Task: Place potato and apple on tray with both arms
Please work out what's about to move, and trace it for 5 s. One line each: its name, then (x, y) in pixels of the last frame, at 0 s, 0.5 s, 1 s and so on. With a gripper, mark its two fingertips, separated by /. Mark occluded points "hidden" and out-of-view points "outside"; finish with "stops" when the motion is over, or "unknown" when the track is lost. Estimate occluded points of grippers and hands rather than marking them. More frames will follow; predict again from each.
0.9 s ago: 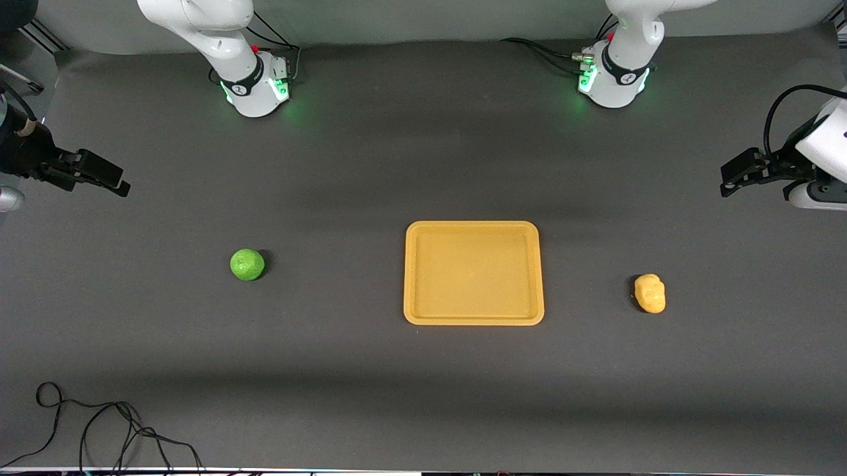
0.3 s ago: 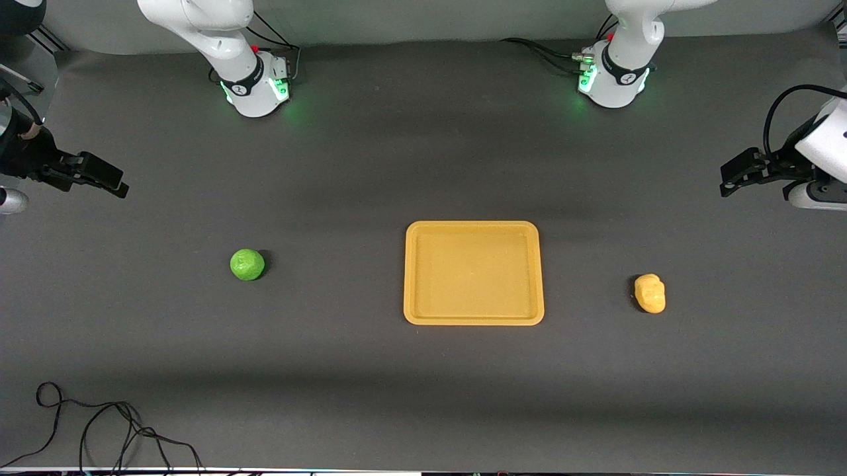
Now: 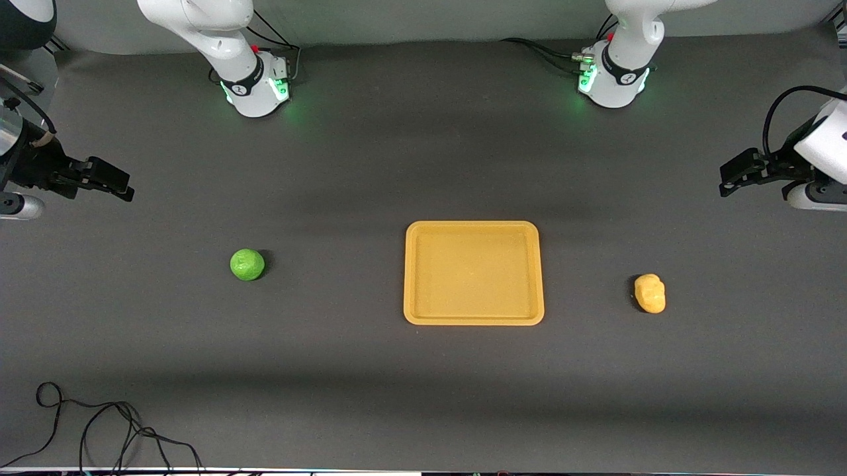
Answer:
yellow potato: (650, 294) (650, 294) (650, 294) (650, 294) (650, 294) (650, 294) (649, 293) (647, 290) (644, 288) (637, 289) (611, 278)
robot's left gripper: (724, 192)/(781, 195) (703, 219)/(755, 223) (686, 251)/(733, 253) (673, 261)/(719, 262) (653, 281)/(696, 280) (643, 289)/(684, 287) (631, 298)/(670, 297) (624, 297)/(661, 296) (626, 295)/(662, 294) (624, 289)/(650, 288) (587, 278)/(613, 274)
robot's right gripper: (78, 193)/(130, 196) (82, 197)/(134, 197) (92, 211)/(143, 209) (135, 248)/(181, 245) (201, 265)/(239, 261) (231, 263)/(266, 259) (225, 263)/(259, 259) (233, 266)/(265, 262) (223, 267)/(250, 263) (230, 265)/(260, 262) (248, 265)/(279, 263)

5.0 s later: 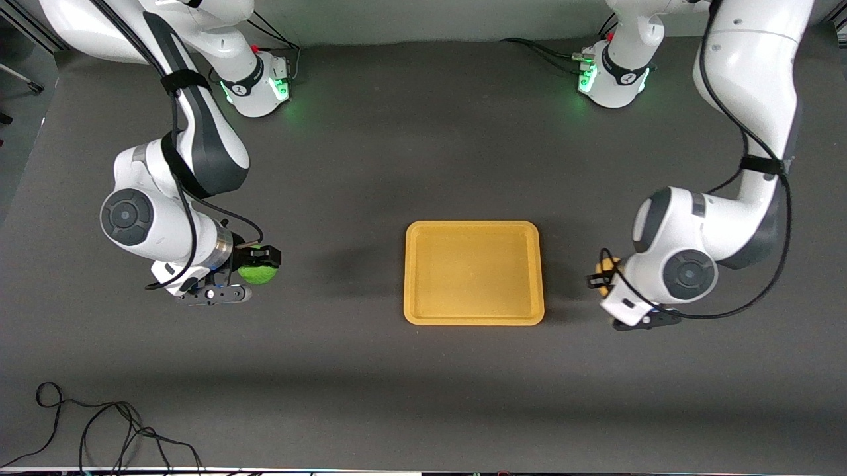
green apple: (258, 267) (318, 268) (320, 273) (343, 268) (430, 261) (450, 269) (448, 273) stops
yellow potato: (611, 278) hidden hidden (513, 272) stops
robot's left gripper: (596, 279)/(622, 275) (498, 271)/(522, 265) (499, 276)/(523, 271) (518, 268)/(556, 260) (651, 252)/(702, 252) (697, 233)/(752, 239) (706, 229)/(762, 235) (706, 228)/(762, 234) (705, 227)/(762, 234) (706, 227)/(762, 234) (714, 236)/(769, 244)
robot's right gripper: (245, 266)/(276, 264) (304, 265)/(336, 266) (306, 270)/(337, 272) (318, 265)/(349, 269) (425, 255)/(454, 260) (438, 264)/(464, 269) (431, 272)/(457, 277) (429, 273)/(463, 279) (373, 271)/(413, 280) (251, 259)/(296, 266) (126, 196)/(178, 205)

